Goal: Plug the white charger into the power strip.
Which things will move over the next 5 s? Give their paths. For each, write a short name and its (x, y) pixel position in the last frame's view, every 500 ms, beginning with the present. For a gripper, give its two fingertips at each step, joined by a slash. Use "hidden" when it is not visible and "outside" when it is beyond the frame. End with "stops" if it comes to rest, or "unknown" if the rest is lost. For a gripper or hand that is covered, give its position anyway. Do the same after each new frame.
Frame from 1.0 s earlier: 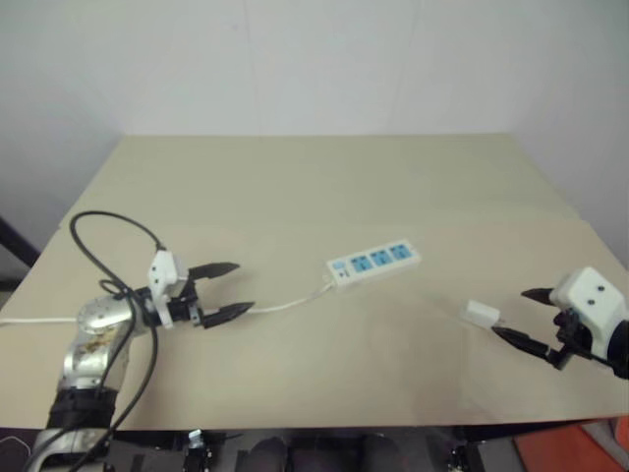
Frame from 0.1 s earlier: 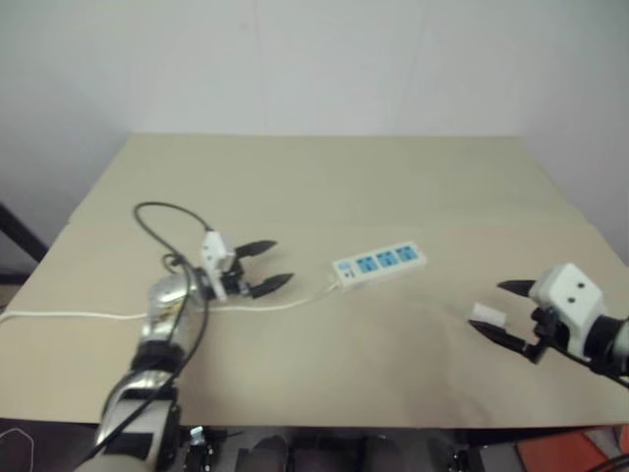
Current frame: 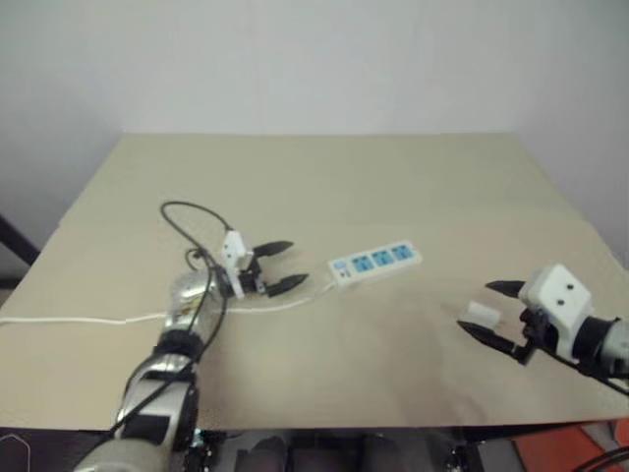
white power strip with blue sockets: (375, 264) (375, 264) (375, 264) (375, 264) (359, 280) (339, 297) (338, 315) (340, 324) (340, 324) (339, 323) (336, 319)
white charger: (482, 315) (482, 315) (482, 315) (482, 315) (478, 312) (475, 310) (479, 313) (479, 313) (479, 313) (467, 301) (421, 279)
left gripper: (294, 243)/(309, 274) (328, 246)/(342, 277) (342, 250)/(359, 280) (342, 258)/(359, 289) (323, 269)/(336, 302) (302, 281)/(311, 317) (300, 293)/(305, 333) (301, 303)/(306, 343) stops
right gripper: (485, 285)/(456, 322) (469, 283)/(436, 318) (472, 283)/(438, 316) (475, 281)/(439, 314) (472, 279)/(443, 314) (468, 275)/(446, 314) (450, 279)/(445, 313) (466, 286)/(457, 319) (465, 296)/(456, 322) (455, 287)/(446, 304) (410, 264)/(402, 282)

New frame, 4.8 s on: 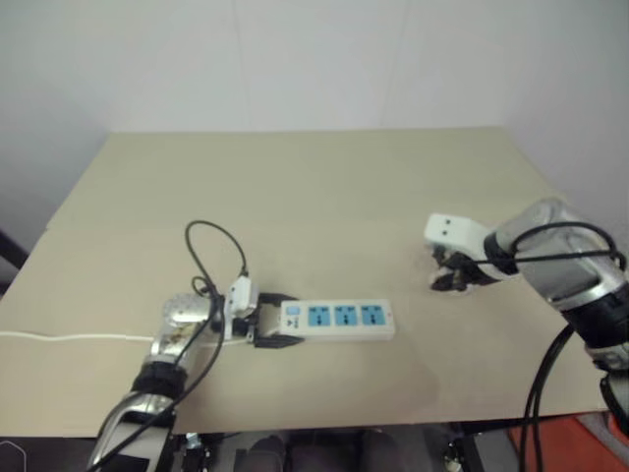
white charger: (450, 282) (376, 274) (339, 283) (323, 289) (316, 293) (316, 295) (318, 297) (318, 301) stops
right gripper: (438, 267)/(430, 287) (367, 258)/(360, 275) (330, 268)/(325, 285) (314, 274)/(309, 290) (308, 278)/(303, 295) (307, 280)/(302, 297) (309, 283)/(304, 300) (310, 287)/(305, 304) (309, 287)/(305, 308) (309, 284)/(306, 313) (308, 282)/(306, 319)

